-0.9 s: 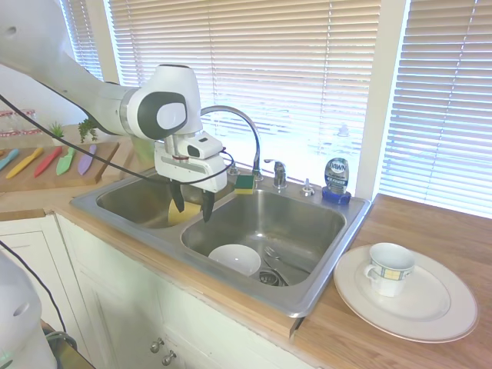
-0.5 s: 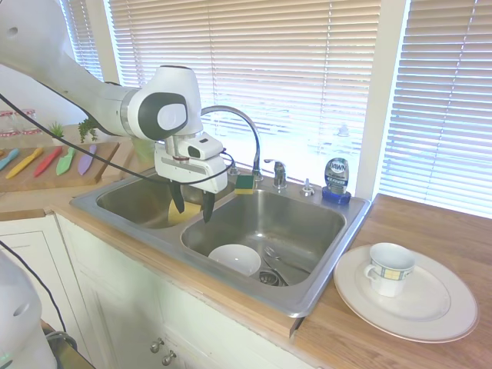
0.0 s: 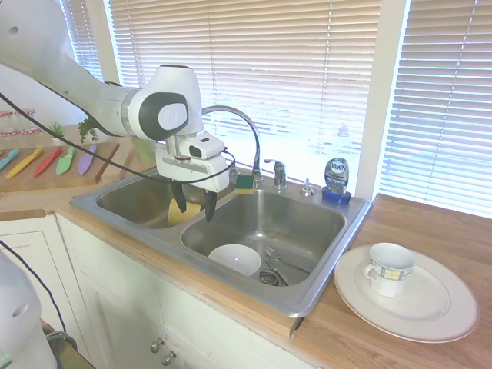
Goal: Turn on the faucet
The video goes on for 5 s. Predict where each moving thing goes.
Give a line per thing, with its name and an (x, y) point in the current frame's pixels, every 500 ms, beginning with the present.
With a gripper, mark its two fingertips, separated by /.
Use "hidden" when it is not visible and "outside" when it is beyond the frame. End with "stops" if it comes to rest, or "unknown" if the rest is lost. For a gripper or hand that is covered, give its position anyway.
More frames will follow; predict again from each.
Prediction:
gripper: (212, 220)/(188, 211) (209, 220)/(192, 213) (204, 218)/(198, 215) (206, 213)/(206, 213) (236, 200)/(236, 200) (254, 193)/(254, 193) (260, 190)/(260, 190) (265, 181)/(265, 181) (271, 172)/(271, 172) (270, 161)/(270, 161) (272, 156)/(272, 156)

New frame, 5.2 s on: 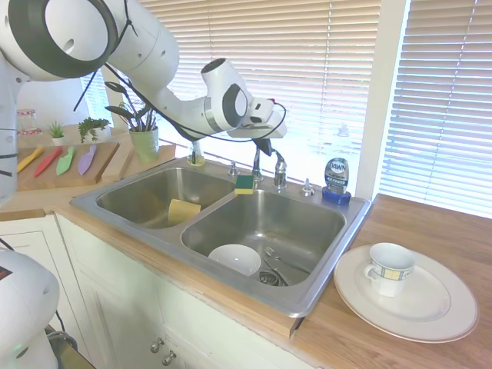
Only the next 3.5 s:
gripper: (272, 152)/(272, 152) (270, 157)/(270, 157) (255, 186)/(255, 186) (246, 190)/(246, 190) (240, 190)/(240, 190) (212, 199)/(212, 199) (180, 213)/(180, 213) unknown

